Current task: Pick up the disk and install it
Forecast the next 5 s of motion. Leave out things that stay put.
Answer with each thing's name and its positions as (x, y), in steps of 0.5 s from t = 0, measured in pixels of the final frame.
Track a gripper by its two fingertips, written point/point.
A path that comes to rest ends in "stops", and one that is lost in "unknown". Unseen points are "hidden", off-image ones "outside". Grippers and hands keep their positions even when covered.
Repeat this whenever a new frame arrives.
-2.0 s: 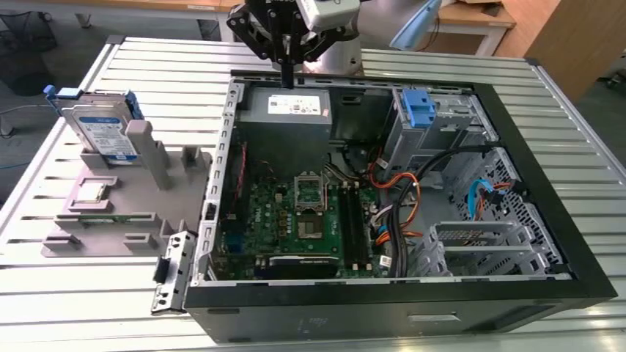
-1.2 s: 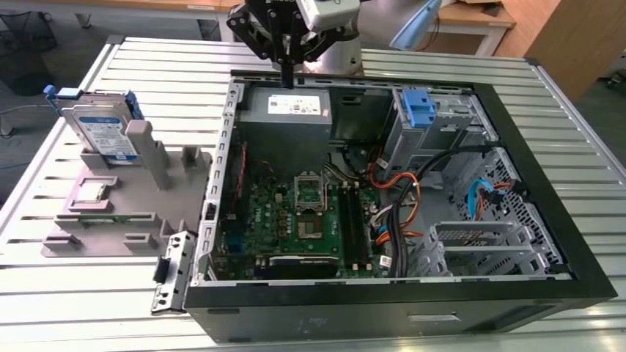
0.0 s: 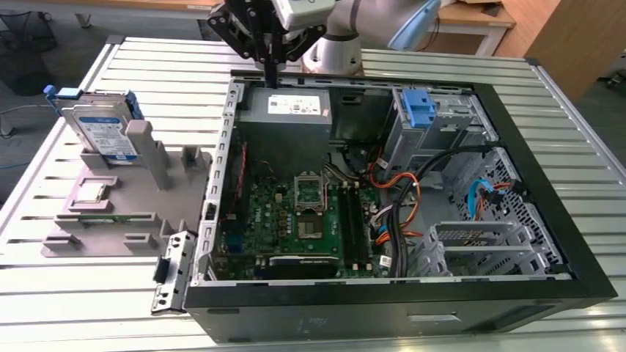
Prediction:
gripper: (273, 85)/(273, 85) (271, 85)/(271, 85) (270, 85)/(270, 85) (270, 85)/(270, 85) (266, 85)/(265, 85) (257, 85)/(257, 85) (251, 85)/(251, 85) (248, 84)/(248, 84) (247, 84)/(247, 84) (245, 84)/(245, 84) (240, 84)/(239, 84)

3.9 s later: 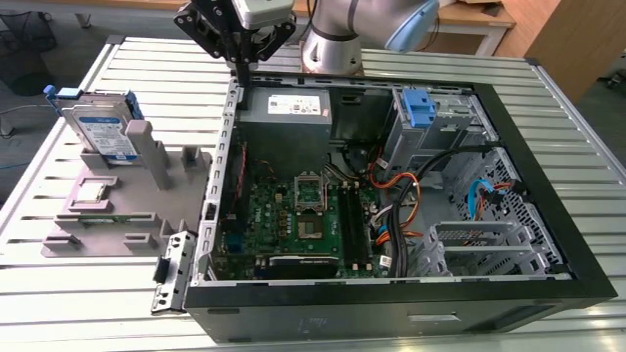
gripper: (247, 84)/(247, 84) (246, 84)/(246, 84) (241, 84)/(241, 84) (232, 84)/(232, 84) (221, 84)/(221, 84) (208, 84)/(207, 84) (198, 84)/(198, 84) (188, 84)/(188, 84) (178, 84)/(178, 84) (170, 84)/(170, 84) (163, 84)/(162, 84)

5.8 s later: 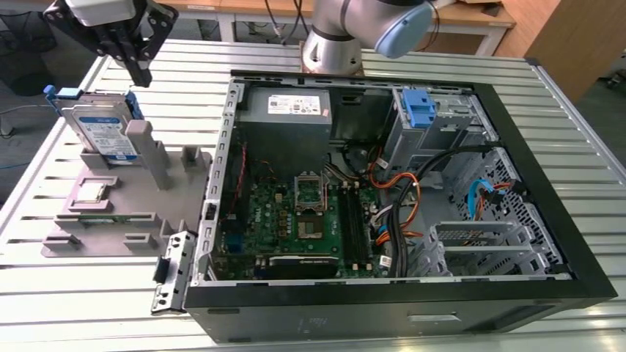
gripper: (148, 83)/(147, 83) (137, 83)/(137, 83) (128, 83)/(128, 83) (121, 84)/(121, 84) (117, 84)/(117, 84) (117, 84)/(117, 84) (118, 82)/(118, 82) (116, 82)/(116, 82) (110, 84)/(110, 84) (105, 86)/(105, 86) (102, 87)/(102, 87)

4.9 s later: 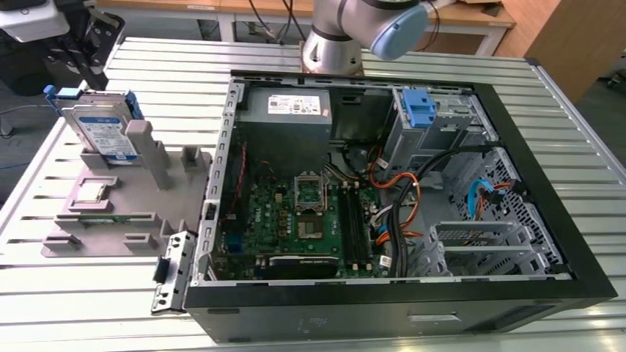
gripper: (102, 87)/(102, 87) (101, 87)/(101, 86) (98, 86)/(98, 86) (95, 86)/(94, 86) (92, 85)/(92, 85) (87, 85)/(87, 85) (86, 87)/(85, 87) stops

